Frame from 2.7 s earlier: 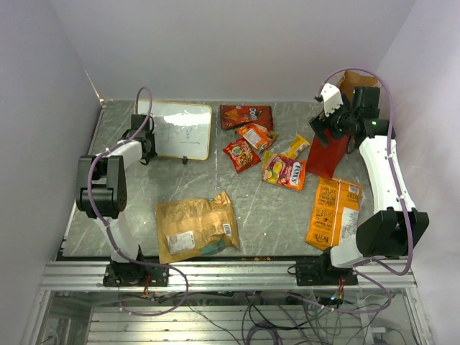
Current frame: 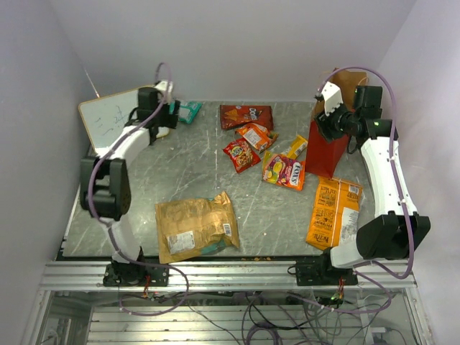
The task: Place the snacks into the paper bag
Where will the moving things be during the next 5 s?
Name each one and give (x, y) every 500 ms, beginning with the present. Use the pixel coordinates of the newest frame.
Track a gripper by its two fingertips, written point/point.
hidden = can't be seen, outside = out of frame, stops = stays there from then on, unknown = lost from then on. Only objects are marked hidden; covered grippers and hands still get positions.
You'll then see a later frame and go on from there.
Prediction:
red paper bag: (333, 124) (333, 124) (333, 124) (333, 124) (338, 125) (341, 125) (343, 126) (337, 117) (303, 96) (240, 104) (192, 135)
teal snack packet: (185, 111) (182, 110) (180, 110) (189, 116) hidden (229, 140) (229, 140) (229, 140) (229, 140) (229, 140) hidden
dark red Doritos bag: (246, 117) (246, 117) (246, 117) (246, 117) (258, 117) (264, 116) (264, 116) (264, 116) (264, 116) hidden (264, 116)
small red snack packet: (241, 155) (241, 155) (241, 155) (241, 155) (247, 160) (251, 164) stops
robot's left gripper: (153, 113)/(174, 118) (183, 112)/(199, 120) (187, 117)/(193, 120) (201, 122)/(201, 122) (240, 146)/(240, 147) (237, 128)/(245, 138) (231, 114)/(242, 126) (229, 116)/(241, 128) (205, 99)/(221, 107) (149, 95)/(173, 100) (136, 111)/(161, 112)
robot's right gripper: (319, 131)/(329, 123) (317, 132)/(328, 123) (317, 132)/(328, 124) (320, 128)/(331, 120) (322, 130)/(332, 123) (325, 123)/(342, 114) (323, 113)/(337, 111) (329, 113)/(331, 112) (328, 84)/(329, 84) (242, 108)/(243, 108) (202, 135)/(203, 135)

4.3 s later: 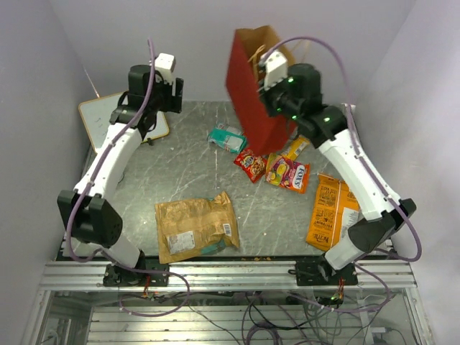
red paper bag: (262, 90) (195, 133) (188, 138) (188, 142) (185, 129) (182, 114) (178, 128) (171, 136) (170, 137) (172, 137) (190, 145)
robot's left gripper: (160, 93)/(182, 99) (134, 106)/(160, 109) (152, 121)/(174, 119) (159, 130)/(173, 127) (164, 127)/(164, 127) (163, 102)/(163, 102) (163, 114)/(163, 114) (157, 117)/(157, 117) (158, 118)/(159, 118) (139, 102)/(150, 103) (115, 96)/(131, 98)
robot's right gripper: (261, 97)/(262, 96) (206, 130)/(206, 129) (186, 141)/(187, 141) (180, 147)/(182, 145) (176, 153)/(185, 141) (212, 126)/(224, 108) (236, 140)/(245, 123) (242, 153)/(251, 139) (237, 157)/(247, 143) stops

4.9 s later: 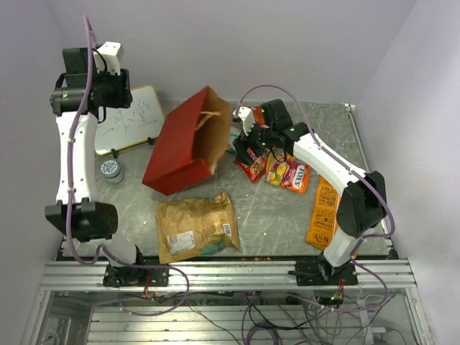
red paper bag: (190, 142) (193, 153) (193, 154) (193, 154) (193, 154) (192, 153) (192, 144) (182, 134) (177, 134) (185, 135) (188, 136)
robot's left gripper: (119, 96)/(133, 98) (140, 115)/(156, 120) (194, 134)/(210, 147) (223, 153)/(236, 173) (218, 148)/(228, 166) (221, 148)/(225, 154) (209, 122)/(209, 122) (175, 109)/(175, 109) (164, 117)/(164, 117) (175, 116)/(175, 116) (178, 120)/(178, 120)
robot's right gripper: (236, 160)/(245, 145) (226, 156)/(237, 144) (249, 138)/(260, 128) (284, 137)/(298, 130) (286, 137)/(301, 130) (286, 138)/(300, 130) (286, 138)/(300, 131) (286, 139)/(300, 131) (272, 156)/(285, 146) (307, 162)/(324, 156) (348, 190)/(366, 191)

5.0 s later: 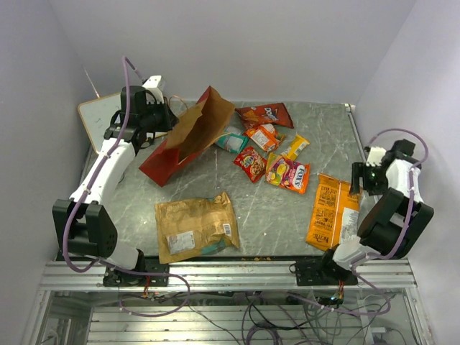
large orange chip bag: (334, 214) (334, 214) (329, 213) (338, 193) (334, 164) (294, 127) (255, 101) (235, 98) (226, 104) (214, 122) (207, 131)
robot's right gripper: (350, 193)/(368, 194) (345, 210)/(358, 212) (346, 207)/(347, 207) (354, 178)/(354, 178) (338, 133)/(339, 133) (303, 89)/(303, 89) (266, 71)/(266, 71) (246, 63)/(246, 63) (230, 75)/(231, 75) (217, 96)/(217, 96) (211, 106)/(212, 106)

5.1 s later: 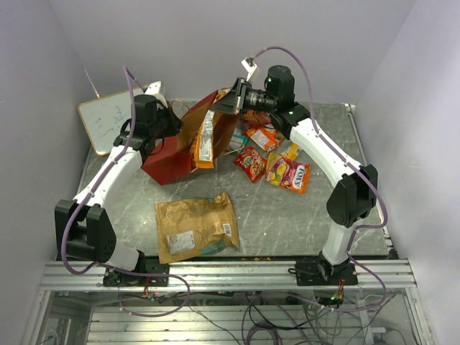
red paper bag: (190, 139) (189, 139) (189, 139) (189, 140) (185, 140) (179, 141) stops
large orange chip bag: (206, 132) (204, 135) (206, 139) (206, 141) (208, 144) (198, 150) (193, 147) stops
robot's right gripper: (209, 107)/(210, 108) (204, 109)/(205, 109) (207, 114)/(207, 114) (211, 118)/(212, 118) (216, 121)/(217, 121) (215, 121)/(216, 121) (230, 123)/(237, 121) (232, 147)/(241, 143) (227, 142)/(236, 139) (226, 142)/(231, 141) (230, 138)/(231, 138)

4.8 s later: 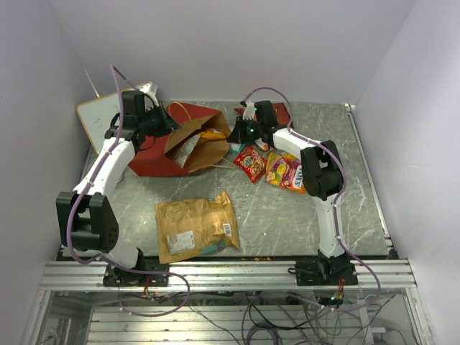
large orange chip bag: (193, 147) (192, 143) (194, 140) (196, 137) (193, 138) (191, 140) stops
robot's left gripper: (179, 126)/(179, 126) (175, 119)/(175, 119) (173, 116)/(173, 116) (169, 115)/(169, 115) (163, 121)/(166, 120) (163, 118)/(174, 119) (169, 124)/(169, 124) stops
robot's right gripper: (228, 141)/(229, 141) (231, 130)/(232, 130) (233, 120)/(233, 120) (231, 113)/(231, 113) (223, 114)/(223, 114) (221, 113)/(222, 114) (221, 113)/(222, 113) (222, 115)/(227, 115) (239, 121)/(251, 115) (232, 179)/(237, 166) (222, 194)/(230, 186)

